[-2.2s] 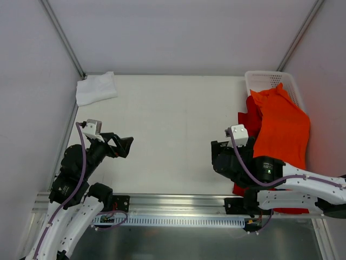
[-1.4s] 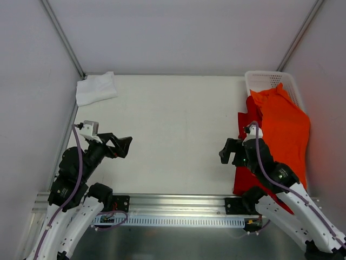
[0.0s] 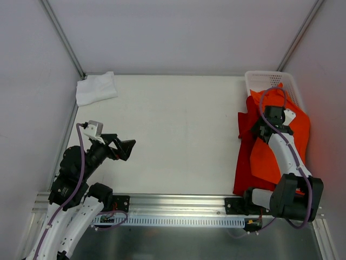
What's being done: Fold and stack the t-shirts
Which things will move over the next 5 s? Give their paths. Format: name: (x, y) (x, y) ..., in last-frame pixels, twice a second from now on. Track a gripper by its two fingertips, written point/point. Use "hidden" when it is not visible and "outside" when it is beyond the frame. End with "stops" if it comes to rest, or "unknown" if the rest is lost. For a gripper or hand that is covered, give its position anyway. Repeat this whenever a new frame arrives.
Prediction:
orange t-shirt: (280, 135) (280, 135) (269, 132) (235, 127) (193, 129) (159, 136) (162, 134) stops
robot's left gripper: (117, 134)/(135, 139) (117, 134)/(135, 140) (118, 134)/(136, 140) (118, 134)/(135, 140) (117, 134)/(134, 140) (114, 134)/(133, 139) (132, 137)/(147, 142) (147, 162)/(165, 167) (142, 156)/(159, 160) (145, 156)/(159, 160) (154, 158)/(155, 158)
robot's right gripper: (259, 132)/(275, 144) (262, 138)/(267, 141) (257, 134)/(257, 134) (179, 106)/(179, 106) (140, 129)/(140, 129) (129, 121)/(140, 116) (179, 100)/(200, 96) (202, 133)/(222, 133) (211, 143)/(231, 144) (210, 145)/(230, 147) (191, 159)/(209, 159)

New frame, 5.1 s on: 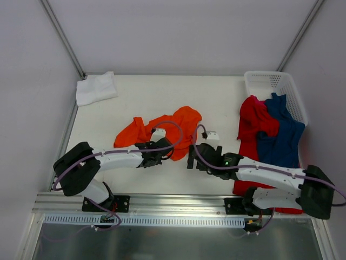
orange t-shirt: (162, 134) (161, 134) (161, 135) (161, 135) (161, 135) (176, 144) (193, 152) (190, 151) (178, 165) stops
robot's left gripper: (154, 158)/(154, 158) (149, 162)/(149, 162) (148, 163)/(149, 163) (148, 163)/(148, 163) (148, 163)/(148, 163) (149, 145)/(150, 145) (142, 133)/(143, 133) (123, 122)/(124, 122) (124, 139)/(125, 140) stops
robot's right gripper: (188, 161)/(206, 161) (161, 163)/(177, 164) (168, 159)/(185, 162) (172, 155)/(183, 157) (178, 157)/(178, 157) (208, 141)/(208, 141) (231, 127)/(231, 127) (218, 121)/(218, 121) (183, 142)/(183, 142) (177, 133)/(196, 127) (203, 154)/(223, 153)

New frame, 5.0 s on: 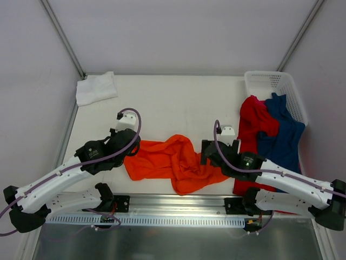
orange t-shirt: (178, 164) (178, 164) (178, 164) (179, 164) (179, 164) (180, 163) (187, 152) (174, 172) (174, 180) (175, 159) (171, 133)
robot's left gripper: (123, 140)/(124, 140) (124, 140)/(125, 140) (125, 140)/(125, 140) (125, 140)/(125, 141) (125, 140)/(125, 141) (125, 140)/(126, 141) (116, 122)/(116, 122) (49, 153)/(49, 154) (106, 137)/(106, 138) (135, 105)/(135, 105) (125, 91)/(125, 91)
robot's right gripper: (203, 154)/(223, 153) (184, 166)/(203, 164) (179, 167)/(190, 166) (185, 166)/(185, 166) (192, 144)/(192, 144) (200, 142)/(200, 142) (235, 119)/(235, 119) (277, 136)/(277, 136) (242, 123)/(242, 123) (210, 103)/(210, 103) (207, 87)/(207, 87)

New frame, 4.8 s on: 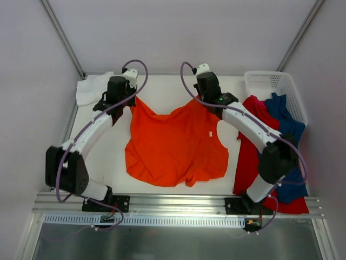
orange t-shirt: (175, 145) (167, 120) (166, 118) (166, 118) (166, 118) (166, 118) (166, 118) (166, 118) (163, 112) (159, 106) (159, 105)
robot's left gripper: (134, 96)/(134, 96) (111, 86)/(112, 86) (101, 86)/(116, 79) (109, 108)/(125, 99) (114, 149)/(128, 139) (113, 152)/(126, 142) stops
robot's right gripper: (208, 92)/(208, 92) (203, 79)/(203, 79) (198, 80)/(214, 76) (205, 101)/(225, 103) (197, 155)/(215, 158) (197, 154)/(214, 159) (196, 148)/(208, 151) (200, 145)/(200, 145) (191, 115)/(191, 115) (187, 101)/(191, 101) (190, 91)/(207, 94)

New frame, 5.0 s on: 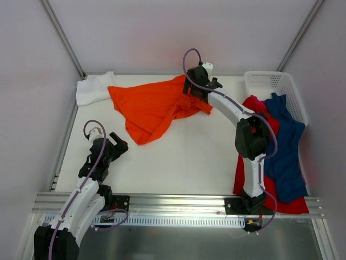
orange t-shirt: (159, 105) (159, 105) (159, 105) (159, 104) (159, 104) (159, 104) (160, 105) (160, 105) (166, 109) (184, 119) (189, 173)
robot's left gripper: (112, 151)/(125, 142) (112, 151)/(125, 142) (112, 151)/(125, 143) (112, 152)/(125, 143) (113, 152)/(125, 143) (131, 144)/(144, 138) (139, 136)/(150, 132) (141, 135)/(142, 135) (131, 131)/(132, 131) (120, 121)/(120, 121) (86, 145)/(86, 146)
robot's right gripper: (189, 91)/(206, 94) (177, 107)/(193, 110) (182, 105)/(195, 108) (189, 99)/(193, 100) (192, 102)/(192, 102) (189, 92)/(189, 92) (192, 104)/(192, 104) (194, 110)/(194, 110) (204, 112)/(204, 112) (224, 118)/(224, 118) (274, 158)/(274, 158)

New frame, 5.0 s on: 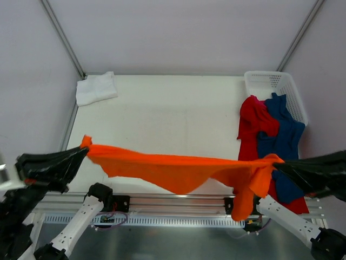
orange t-shirt: (189, 172) (168, 241) (168, 186) (173, 165) (170, 154) (168, 144) (168, 144) (168, 144) (168, 144) (167, 144) (165, 146)
robot's left gripper: (86, 145)/(86, 146) (19, 220)/(19, 222) (98, 119)/(99, 119) (119, 118)/(120, 118) (120, 105)/(121, 105) (107, 100)/(119, 92) (105, 90)/(121, 79) (117, 118)/(132, 110) (122, 124)/(138, 117) (121, 125)/(136, 119) (121, 129)/(136, 123)
robot's right gripper: (275, 158)/(275, 158) (317, 214)/(317, 214) (231, 117)/(231, 117) (198, 112)/(198, 112) (185, 94)/(185, 94) (176, 84)/(188, 85) (187, 85)/(202, 85) (207, 99)/(212, 100) (204, 123)/(204, 123) (197, 133)/(197, 133) (183, 144)/(190, 145)

